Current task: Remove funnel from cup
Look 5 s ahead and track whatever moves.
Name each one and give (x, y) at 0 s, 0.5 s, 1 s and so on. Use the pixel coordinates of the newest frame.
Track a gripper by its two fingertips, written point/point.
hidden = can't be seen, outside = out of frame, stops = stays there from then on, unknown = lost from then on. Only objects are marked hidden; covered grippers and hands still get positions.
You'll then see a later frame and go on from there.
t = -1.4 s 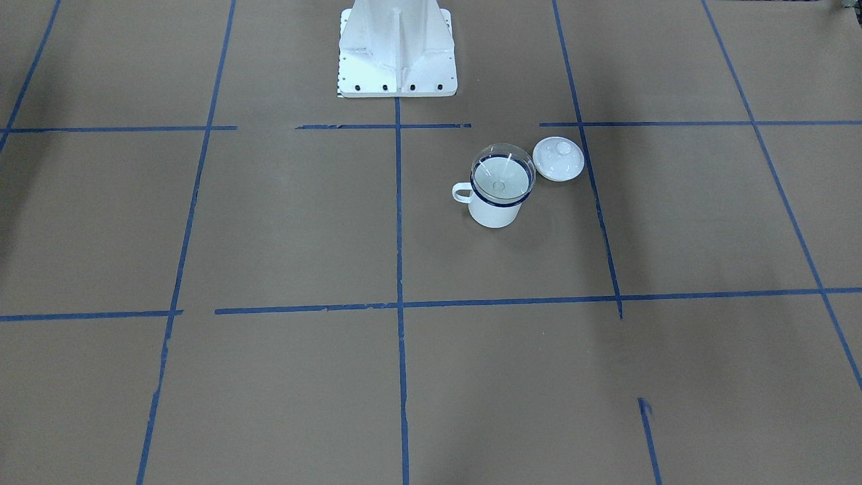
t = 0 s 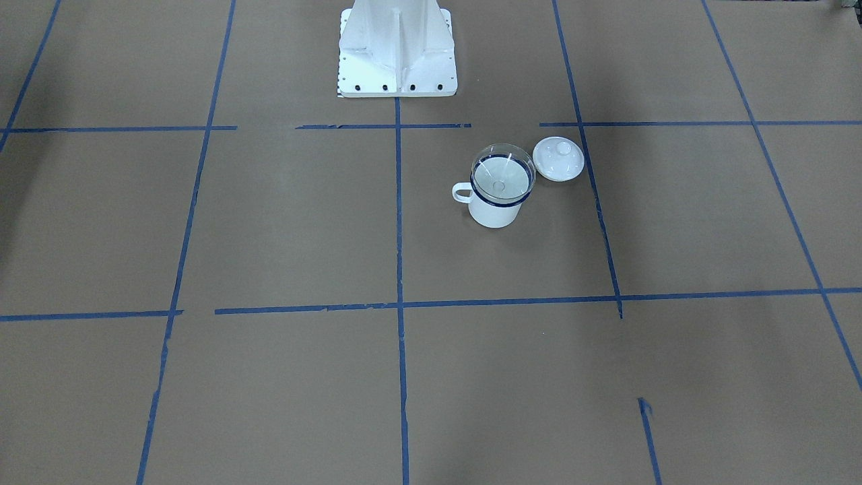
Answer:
robot's left gripper: outside outside outside outside (841, 184)/(794, 174) (754, 205)/(708, 205) (677, 193)/(634, 202) (594, 170)/(552, 186) (545, 160)/(505, 181) (522, 170)/(482, 193) (510, 172)/(472, 192)

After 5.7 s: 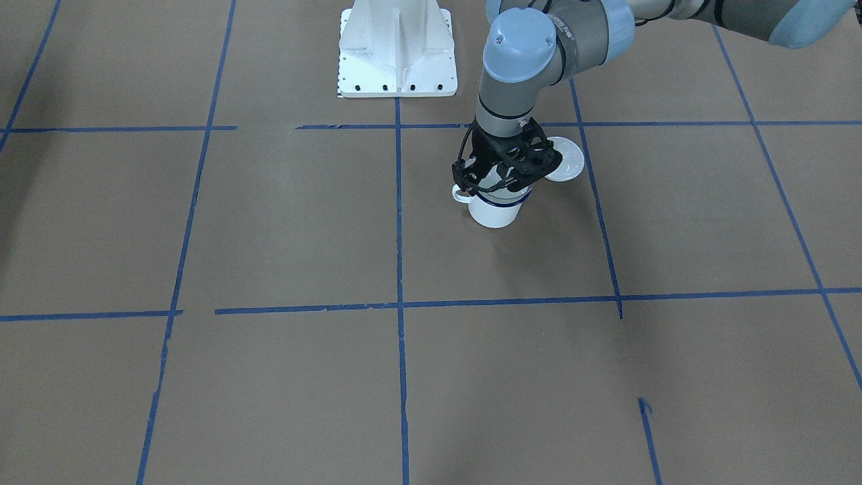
clear funnel: (502, 175) (503, 171) (503, 168) (507, 191) (513, 241) (520, 290) (527, 320) (536, 344) (535, 359) (516, 352) (506, 351)
robot's left gripper: (498, 177)/(471, 192) (491, 182)/(471, 193) (474, 183)/(473, 184) (477, 173)/(475, 174) (489, 215)/(487, 216) (495, 290)/(493, 291) (525, 342)/(524, 343) (538, 363)/(538, 364) (535, 365)/(533, 367) (531, 309)/(515, 323) (561, 245)/(533, 261)

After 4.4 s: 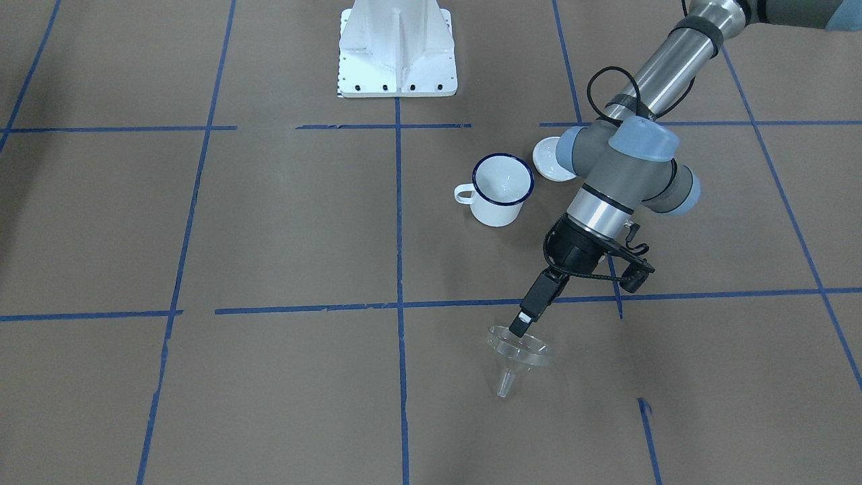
clear funnel: (517, 352) (507, 351) (498, 351) stops
white lid with knob: (558, 158) (558, 158) (558, 158) (558, 158) (558, 158) (558, 158) (558, 154) (558, 147) (559, 140) (554, 136) (529, 151)
robot's left gripper: (529, 323)/(516, 336) (552, 257)/(525, 272) (606, 198)/(576, 213) (599, 156)/(567, 176) (583, 148)/(553, 167) (574, 144)/(547, 162) (570, 149)/(553, 160) (569, 149)/(557, 157) (574, 126)/(562, 134) (563, 116)/(551, 124) (522, 141)/(509, 151)

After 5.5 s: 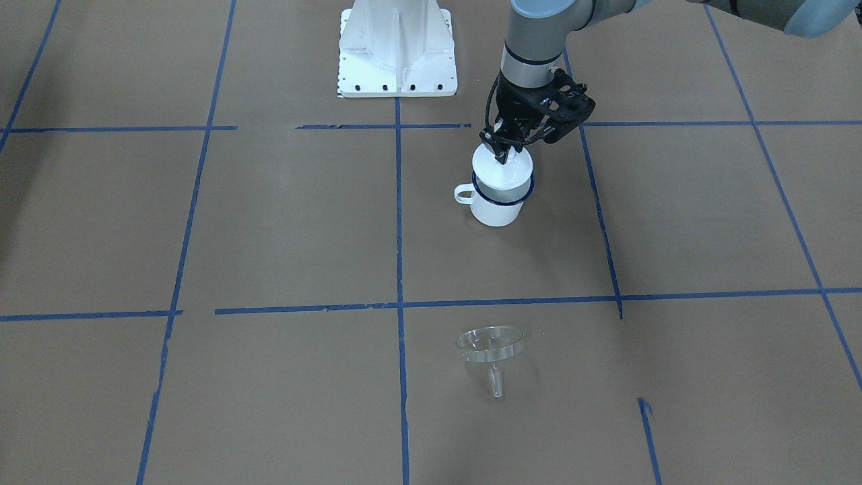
robot's left gripper: (515, 152)/(502, 162) (512, 157)/(498, 166) (515, 159)/(501, 168) (517, 160)/(503, 169) (516, 163)/(503, 173) (519, 161)/(500, 174) (537, 153)/(498, 176) (660, 152)/(610, 165) outside/(820, 141) outside outside

